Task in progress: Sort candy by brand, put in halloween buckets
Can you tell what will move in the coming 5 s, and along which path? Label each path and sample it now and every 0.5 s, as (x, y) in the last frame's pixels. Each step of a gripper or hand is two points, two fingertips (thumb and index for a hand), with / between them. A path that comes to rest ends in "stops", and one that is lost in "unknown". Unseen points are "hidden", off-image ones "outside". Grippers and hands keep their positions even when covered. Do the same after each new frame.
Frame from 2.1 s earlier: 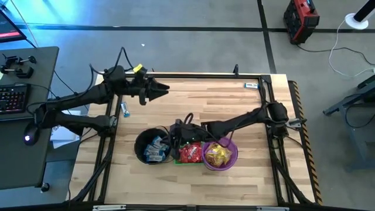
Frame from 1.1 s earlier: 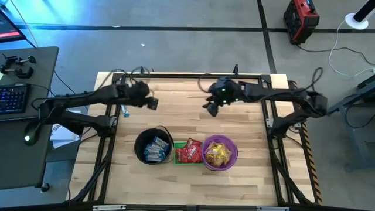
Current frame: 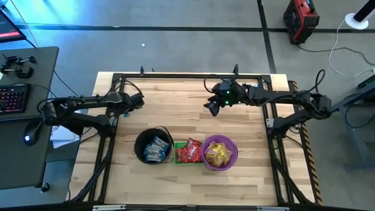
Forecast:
blue and white candy bar: (125, 110) (132, 110) (138, 110) (145, 111) (145, 111) (145, 111) (147, 107) (149, 104) (158, 114) (162, 145) (162, 149)
robot's left gripper: (125, 108)/(127, 108) (125, 109)/(125, 109) (142, 110)/(142, 110) (149, 107)/(149, 107) (146, 108)/(151, 108) (143, 107)/(150, 107) (142, 108)/(149, 109) (150, 99)/(150, 99) (159, 115)/(159, 115) (156, 143)/(156, 144) (157, 115)/(161, 120)
robot's right gripper: (204, 105)/(208, 100) (206, 108)/(210, 102) (207, 107)/(210, 101) (206, 107)/(210, 101) (207, 108)/(211, 103) (207, 106)/(212, 101) (207, 106)/(211, 100) (208, 106)/(212, 100) (208, 104)/(212, 98) (208, 104)/(212, 98) (222, 88)/(229, 84)

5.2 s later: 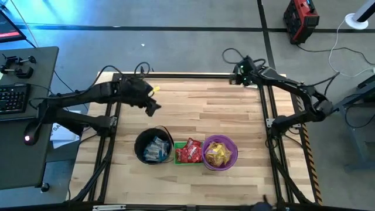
blue and white candy bar: (251, 86) hidden (251, 86) hidden hidden (207, 119) (207, 119) (205, 118) (190, 113) (168, 117) (159, 136)
robot's left gripper: (156, 103)/(160, 107) (160, 88)/(165, 92) (160, 89)/(165, 93) (160, 88)/(164, 93) (159, 85)/(164, 90) (159, 85)/(164, 90) (159, 85)/(164, 90) (158, 84)/(164, 89) (161, 77)/(166, 82) (157, 63)/(161, 69) (160, 68)/(164, 72)
robot's right gripper: (236, 81)/(241, 81) (249, 84)/(249, 85) (250, 87)/(250, 87) (238, 90)/(238, 90) (210, 115)/(210, 115) (200, 116)/(200, 115) (203, 126)/(201, 117) (201, 122)/(201, 119) (188, 109)/(188, 109) (159, 113)/(159, 113) (150, 138)/(150, 138)

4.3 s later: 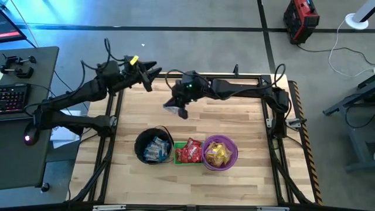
blue and white candy bar: (172, 110) (163, 129) (153, 148) (152, 149) stops
robot's left gripper: (157, 63)/(161, 68) (159, 66)/(164, 71) (164, 76)/(167, 79) (166, 82)/(168, 86) (159, 83)/(160, 89) (150, 102)/(150, 103) (146, 107)/(146, 107) stops
robot's right gripper: (167, 105)/(167, 105) (151, 130)/(151, 130) (152, 143)/(152, 142) (158, 144)/(157, 135) (190, 113)/(190, 112) (203, 91)/(203, 91) (212, 101)/(212, 101) (232, 103)/(232, 103) (234, 114)/(234, 114) (241, 118)/(241, 118) (235, 124)/(235, 124)

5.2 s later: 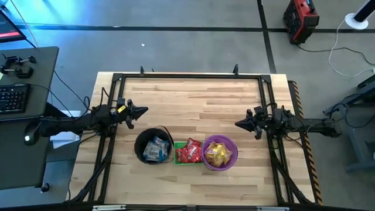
human hand: outside outside outside outside (1, 189)/(10, 187) (7, 174)/(18, 169) (14, 155)/(28, 147) (20, 139)/(35, 129) (21, 137)/(33, 127) (23, 134)/(31, 124) (23, 132)/(30, 124)

